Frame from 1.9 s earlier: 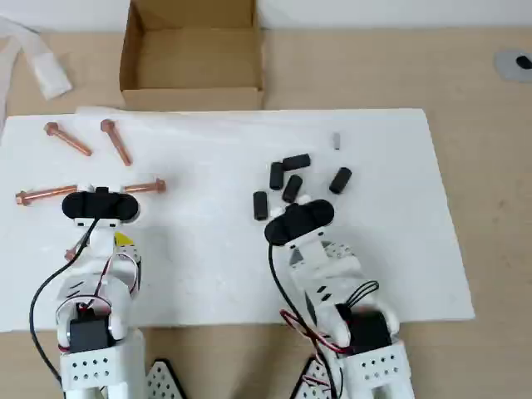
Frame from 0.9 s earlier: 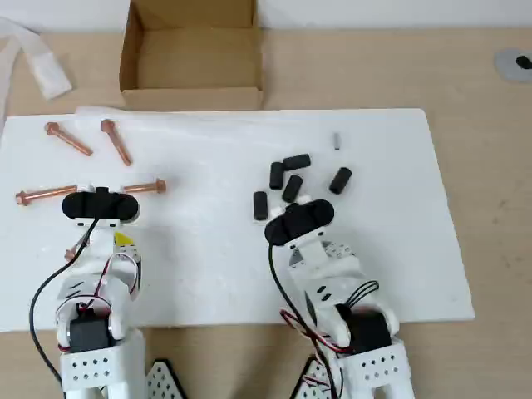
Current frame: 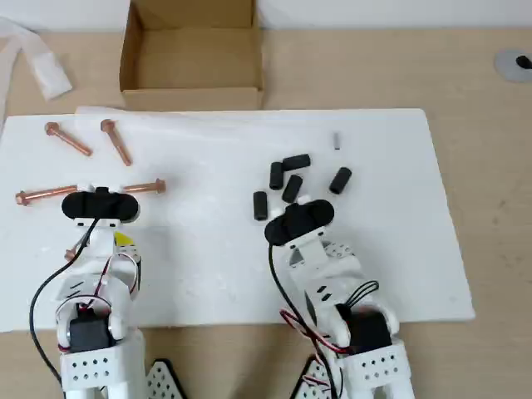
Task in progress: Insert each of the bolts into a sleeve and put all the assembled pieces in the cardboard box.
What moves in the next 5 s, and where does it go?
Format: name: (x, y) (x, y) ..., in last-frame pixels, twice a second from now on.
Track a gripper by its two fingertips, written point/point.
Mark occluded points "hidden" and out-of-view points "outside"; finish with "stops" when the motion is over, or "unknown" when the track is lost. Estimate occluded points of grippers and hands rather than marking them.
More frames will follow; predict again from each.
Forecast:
left gripper: (105, 232)/(116, 232) (105, 232)/(116, 232) (105, 232)/(116, 232) (105, 231)/(116, 231) (101, 232)/(112, 232) (71, 216)/(84, 215) (57, 188)/(75, 183) (44, 161)/(65, 151) (36, 145)/(60, 128) (36, 150)/(59, 124) (38, 156)/(58, 129)
right gripper: (293, 241)/(302, 237) (293, 241)/(302, 237) (293, 241)/(302, 237) (293, 241)/(302, 237) (302, 236)/(312, 232) (323, 217)/(333, 214) (316, 198)/(326, 194) (309, 179)/(320, 175) (305, 168)/(316, 163) stops

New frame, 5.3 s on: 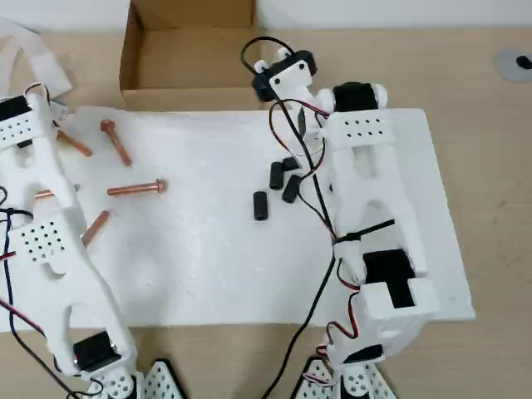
copper bolt: (67, 139) (67, 146) (67, 152) (69, 156) (75, 154) (70, 162) (46, 186) (37, 205) (37, 220) (37, 235) (32, 229)
black sleeve: (260, 205) (260, 205) (260, 205) (260, 205) (260, 205) (260, 205) (260, 205) (260, 205) (260, 205) (260, 205) (258, 193)
left gripper: (40, 160)/(58, 133) (46, 159)/(60, 140) (51, 159)/(63, 147) (58, 155)/(67, 149) (66, 147)/(76, 143) (62, 156)/(73, 152) (42, 188)/(55, 184) (34, 210)/(48, 205) (35, 226)/(48, 219) (36, 241)/(49, 232) (31, 236)/(45, 225)
right gripper: (305, 168)/(316, 163) (305, 170)/(316, 165) (304, 172)/(316, 167) (296, 177)/(309, 171) (277, 185)/(293, 178) (262, 191)/(282, 184) (255, 196)/(280, 189) (252, 200)/(277, 194) (252, 203)/(273, 198) (251, 206)/(270, 202) (249, 193)/(268, 189)

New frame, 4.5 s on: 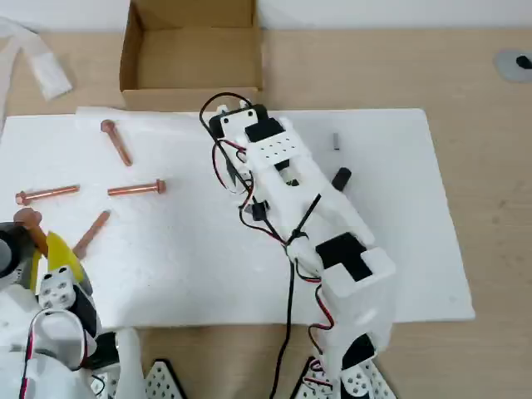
copper bolt: (37, 235) (32, 229) (27, 223) (23, 219) (25, 205) (54, 180) (105, 165) (160, 157) (180, 163) (213, 186) (221, 191)
black sleeve: (260, 205) (258, 193) (255, 180) (262, 168) hidden hidden hidden (267, 207) (234, 217) stops
left gripper: (36, 241)/(49, 232) (31, 236)/(45, 225) (27, 230)/(40, 218) (23, 226)/(37, 213) (25, 211)/(38, 198) (51, 183)/(66, 176) (100, 165)/(117, 162) (152, 155)/(172, 154) (171, 159)/(190, 155) (201, 181)/(222, 180) (211, 185)/(230, 185)
right gripper: (251, 206)/(270, 202) (249, 193)/(268, 189) (246, 181)/(265, 175) (253, 168)/(272, 162) (300, 175)/(323, 165) (311, 218)/(333, 206) (286, 232)/(307, 220) (254, 214)/(277, 202) (222, 222)/(241, 207) (223, 226)/(240, 207) (225, 227)/(241, 208)

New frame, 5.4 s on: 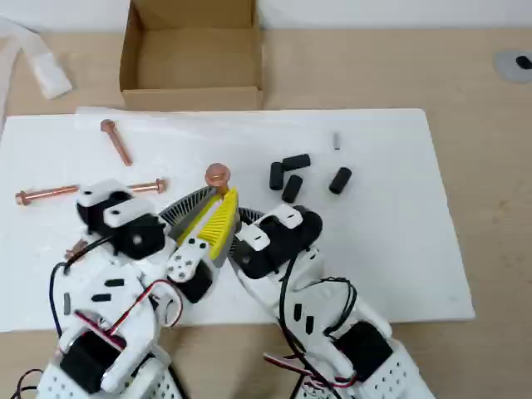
copper bolt: (224, 192) (228, 195) (228, 195) (226, 196) (225, 197) (232, 212) (251, 193) hidden hidden hidden hidden
left gripper: (215, 187)/(234, 188) (220, 188)/(237, 191) (220, 188)/(238, 191) (216, 192)/(235, 195) (213, 197)/(231, 199) (202, 206)/(238, 216) (109, 203)/(138, 206) (27, 217)/(42, 213) (14, 233)/(27, 229) (20, 239)/(32, 236) (21, 240)/(34, 237)
right gripper: (226, 227)/(242, 209) (225, 227)/(241, 209) (225, 227)/(240, 209) (224, 227)/(241, 209) (224, 227)/(241, 209) (222, 229)/(240, 210) (240, 202)/(260, 187) (231, 112)/(250, 102) (220, 51)/(239, 43) (224, 41)/(242, 35) (220, 54)/(238, 47)

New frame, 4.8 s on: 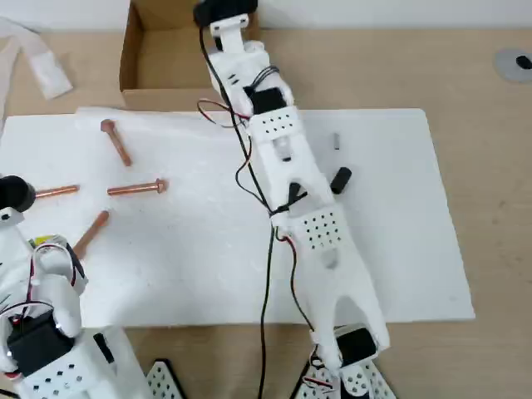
left gripper: (22, 240)/(35, 238) (19, 239)/(32, 236) (12, 228)/(21, 219) (4, 218)/(10, 202) (8, 212)/(17, 187) (17, 213)/(31, 183) (16, 215)/(27, 186) (36, 217)/(37, 188) (40, 213)/(40, 197) (32, 201)/(36, 190) (29, 188)/(37, 180)
right gripper: (224, 48)/(242, 42) (214, 62)/(232, 55) (220, 68)/(238, 61) (226, 74)/(244, 68) (230, 80)/(249, 75) (232, 85)/(250, 80) (232, 85)/(250, 80) (232, 85)/(251, 80) (231, 85)/(252, 79) (236, 86)/(258, 80) (244, 101)/(267, 95)

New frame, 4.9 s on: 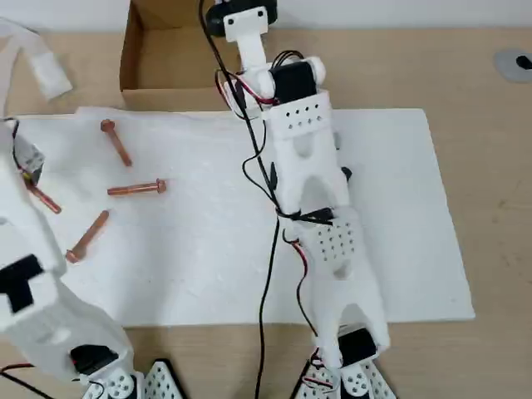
long copper bolt: (37, 192) (56, 196) (60, 197) (61, 198) (61, 198) (64, 197) (69, 195) (75, 194) (77, 193) (127, 180) (169, 184)
black sleeve: (277, 175) (277, 175) (277, 175) (276, 176) (274, 177) (274, 177) hidden hidden (271, 210) (249, 202) (220, 205)
black sleeve: hidden (292, 189) (292, 189) (299, 192) (310, 197) (317, 199) hidden hidden (323, 204) stops
left gripper: (24, 190)/(32, 180) (48, 183)/(60, 178) (53, 189)/(66, 185) (55, 191)/(68, 188) (55, 191)/(68, 188) (56, 190)/(70, 186) (60, 188)/(76, 181) (64, 186)/(81, 177) (63, 184)/(84, 172) (113, 169)/(134, 160) (150, 174)/(174, 168)
right gripper: (240, 86)/(263, 81) (258, 160)/(283, 154) (261, 173)/(287, 168) (263, 178)/(287, 173) (264, 177)/(285, 173) (265, 181)/(285, 176) (265, 191)/(285, 185) (266, 200)/(286, 194) (261, 215)/(282, 205) (238, 211)/(257, 199) (210, 216)/(230, 199)

